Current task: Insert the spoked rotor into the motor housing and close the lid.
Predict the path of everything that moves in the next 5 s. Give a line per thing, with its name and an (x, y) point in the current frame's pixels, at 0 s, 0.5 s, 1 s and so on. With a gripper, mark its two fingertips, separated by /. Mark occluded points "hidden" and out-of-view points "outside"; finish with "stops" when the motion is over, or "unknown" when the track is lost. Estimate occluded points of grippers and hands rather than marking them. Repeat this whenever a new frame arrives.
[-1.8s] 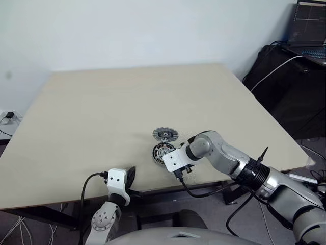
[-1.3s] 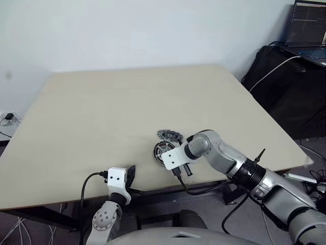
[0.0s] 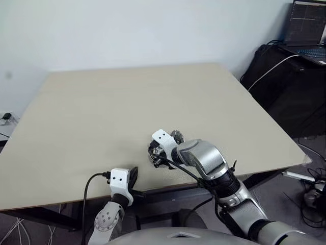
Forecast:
round gray motor housing with hinged lid: (165, 150) (163, 152) (163, 153) (162, 153) (161, 154) stops
left gripper: (136, 166)/(138, 167) (136, 165)/(138, 165) (136, 165)/(138, 165) (136, 165)/(138, 165) (136, 161)/(138, 162) (136, 159)/(137, 159) (136, 159)/(138, 159) (136, 159)/(138, 160) (134, 161)/(136, 161) (133, 162)/(135, 162) (136, 158)/(137, 158)
right gripper: (150, 151)/(152, 146) (139, 147)/(141, 145) (170, 111)/(172, 109) (180, 141)/(182, 140) (163, 149)/(165, 147) (154, 157)/(156, 155) (157, 155)/(160, 149) (158, 154)/(164, 142) (155, 157)/(164, 141) (155, 158)/(163, 143) (156, 159)/(164, 145)

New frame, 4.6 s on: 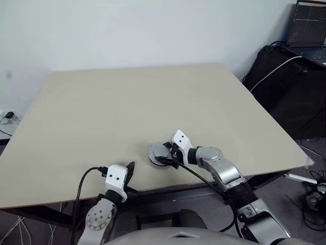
left gripper: (133, 162)/(134, 162) (137, 157)/(138, 157) (137, 155)/(139, 155) (137, 151)/(138, 152) (132, 157)/(133, 157) (128, 161)/(130, 162) (133, 147)/(135, 148) (147, 138)/(149, 139) (156, 144)/(157, 145) (157, 149)/(157, 150) (157, 150)/(158, 151)
right gripper: (155, 158)/(163, 144) (156, 159)/(164, 145) (156, 159)/(164, 145) (156, 160)/(163, 145) (156, 160)/(163, 146) (156, 160)/(164, 146) (156, 161)/(164, 146) (155, 161)/(163, 146) (154, 161)/(162, 146) (153, 161)/(163, 146) (160, 165)/(171, 150)

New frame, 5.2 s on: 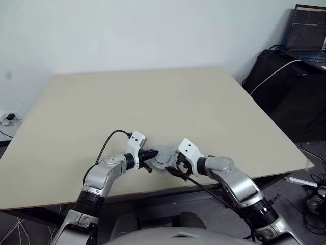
round gray motor housing with hinged lid: (163, 158) (163, 157) (163, 158) (161, 158) (158, 157) (158, 158) (158, 155) (151, 140) (143, 141) (142, 145) (140, 150)
left gripper: (158, 150)/(158, 152) (159, 149)/(159, 151) (159, 149)/(159, 150) (157, 148)/(158, 150) (155, 146)/(156, 148) (154, 145)/(155, 146) (141, 137)/(141, 139) (134, 152)/(133, 156) (138, 147)/(137, 153) stops
right gripper: (165, 168)/(176, 152) (163, 157)/(177, 152) (163, 156)/(168, 161) (161, 154)/(167, 162) (160, 154)/(165, 163) (163, 157)/(167, 164) (163, 156)/(168, 163) (157, 142)/(162, 149) (150, 142)/(155, 149) (148, 146)/(154, 153) (146, 151)/(152, 157)

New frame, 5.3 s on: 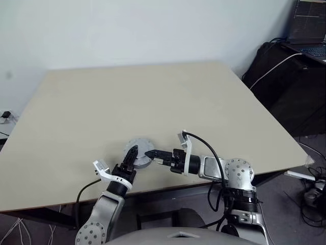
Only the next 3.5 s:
round gray motor housing with hinged lid: (139, 153) (126, 139) (112, 126) (105, 130) (104, 135) stops
left gripper: (137, 145)/(137, 155) (124, 132)/(124, 140) (109, 120)/(110, 127) (102, 119)/(104, 133) (105, 134)/(105, 142) (101, 142)/(108, 146) (95, 149)/(111, 148) (91, 155)/(114, 150)
right gripper: (145, 153)/(151, 160) (152, 155)/(162, 153) (158, 157)/(173, 146) (157, 159)/(171, 149) (156, 158)/(171, 149) (168, 153)/(185, 147) (183, 147)/(203, 144) (195, 142)/(215, 142)

